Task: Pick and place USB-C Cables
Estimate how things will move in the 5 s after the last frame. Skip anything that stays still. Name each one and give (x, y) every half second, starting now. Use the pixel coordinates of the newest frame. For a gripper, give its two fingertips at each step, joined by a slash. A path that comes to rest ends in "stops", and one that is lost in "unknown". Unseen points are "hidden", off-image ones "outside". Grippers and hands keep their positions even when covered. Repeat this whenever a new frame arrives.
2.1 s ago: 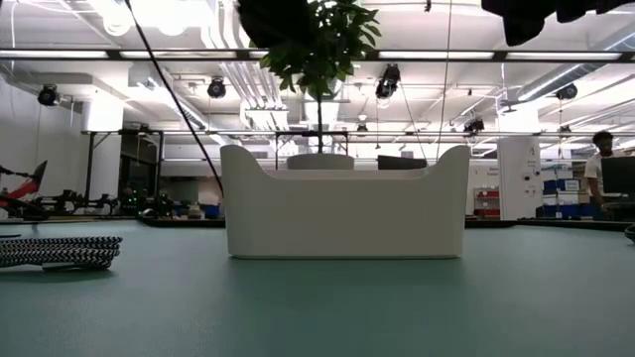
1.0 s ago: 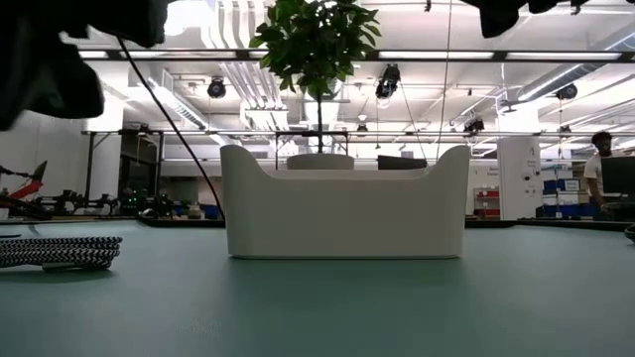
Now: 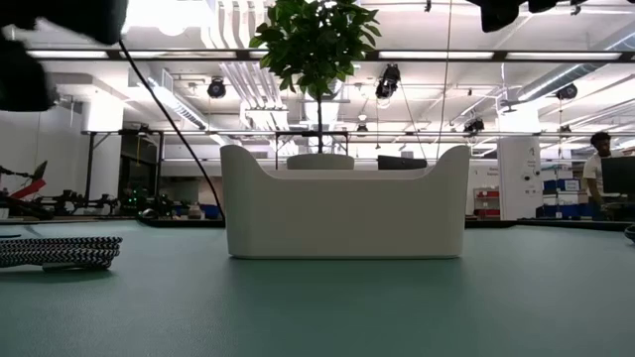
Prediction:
black-and-white braided cable: (52, 253) (52, 253) (52, 253) (52, 253) (52, 253) (61, 249) (53, 248) (84, 79) hidden hidden hidden
robot's left gripper: outside outside outside (36, 205)/outside (15, 245)/outside outside outside (78, 97)/(74, 95) outside outside outside
robot's right gripper: outside outside outside outside outside outside outside outside/(450, 1) (412, 6)/(409, 11) outside outside

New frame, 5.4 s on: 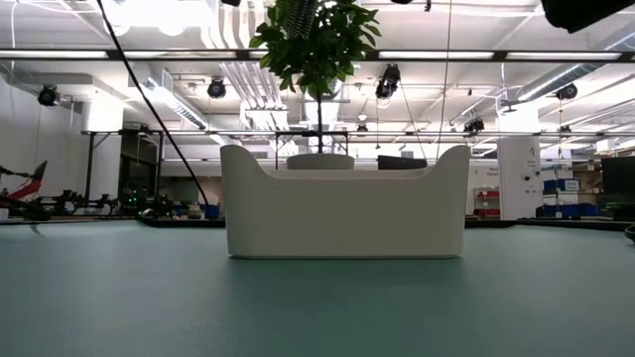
black-and-white braided cable: (302, 10) (303, 13) (304, 16) (316, 19) (360, 37) (346, 93) (338, 136) (337, 154) (335, 165) (337, 180) (339, 193)
robot's left gripper: outside outside outside outside (234, 22)/(226, 9) (213, 17)/outside stops
robot's right gripper: outside outside outside outside outside (302, 90)/(302, 92) (301, 134)/(301, 135) (302, 162)/(302, 162) (299, 168)/(300, 169) (307, 186)/(307, 186) (312, 212)/(312, 212)

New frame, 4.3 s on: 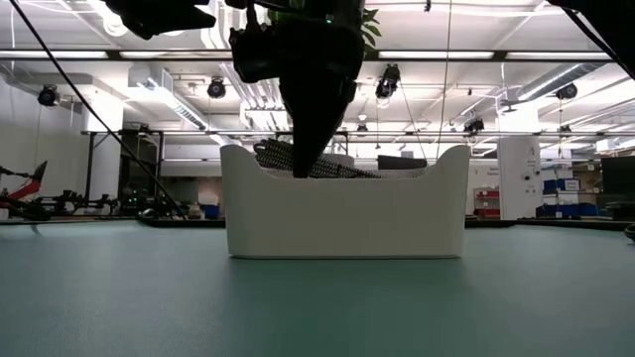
black-and-white braided cable: (335, 171) (339, 193) hidden hidden hidden hidden hidden hidden hidden hidden hidden
robot's right gripper: (301, 174)/(302, 175) (311, 202)/(311, 202) (305, 212)/(306, 211) (301, 211)/(302, 210) (299, 210)/(300, 210) (302, 180)/(304, 182) (342, 73)/(345, 84) (487, 129)/(497, 137) outside outside outside

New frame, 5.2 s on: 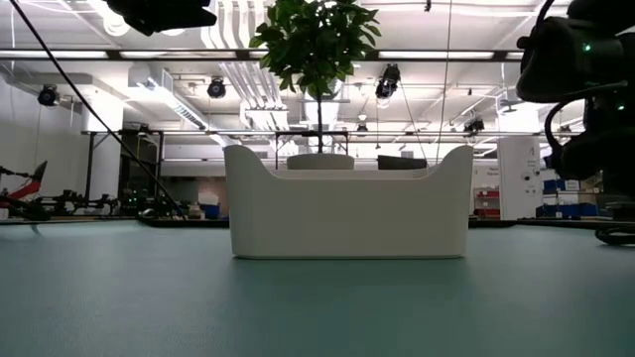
black coiled USB cable: (621, 235) (519, 180) (436, 128) (398, 84) (381, 63) (373, 75) (361, 100) (362, 136) (362, 162) (373, 180) hidden
robot's right gripper: outside (523, 185)/(526, 186) (425, 138)/(428, 139) (386, 78)/(388, 81) (362, 62)/(364, 65) (358, 79)/(359, 82) (350, 109)/(351, 112) (359, 143)/(359, 145) (365, 172)/(364, 173) (377, 196)/(376, 197) (377, 213)/(376, 213)

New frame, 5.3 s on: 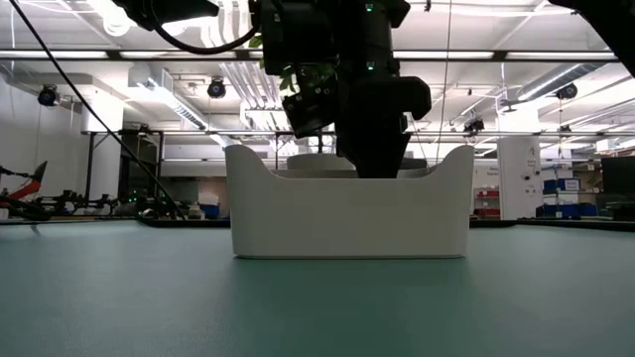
robot's left gripper: (217, 8)/outside (217, 8)/outside (218, 7)/outside (218, 7)/outside (217, 6)/outside (217, 9)/outside (203, 26)/(196, 7) (186, 32)/(180, 25) (166, 14)/(166, 14) (137, 36)/(137, 36) (139, 63)/(139, 63)
robot's right gripper: (376, 213)/(375, 213) (374, 213)/(373, 213) (371, 213)/(370, 213) (370, 213)/(368, 213) (358, 197)/(356, 198) (307, 98)/(306, 104) (362, 41)/(359, 46) (416, 33)/(414, 36) (435, 31)/(433, 33) (466, 44)/(464, 46) (492, 42)/(490, 43)

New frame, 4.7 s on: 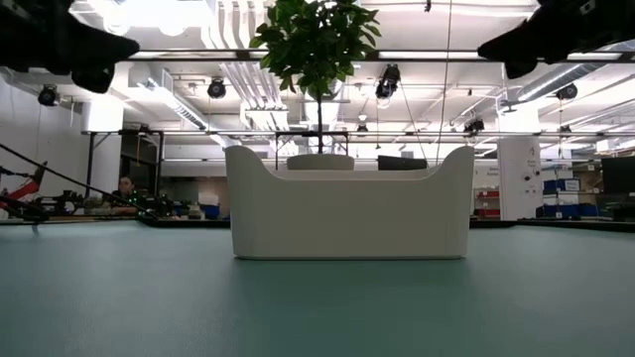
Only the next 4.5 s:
robot's left gripper: (138, 51)/(138, 51) (141, 77)/(141, 77) (144, 80)/(144, 80) (147, 85)/(147, 85) stops
robot's right gripper: (477, 48)/(475, 50) (498, 53)/(496, 55) (493, 111)/(491, 111) stops

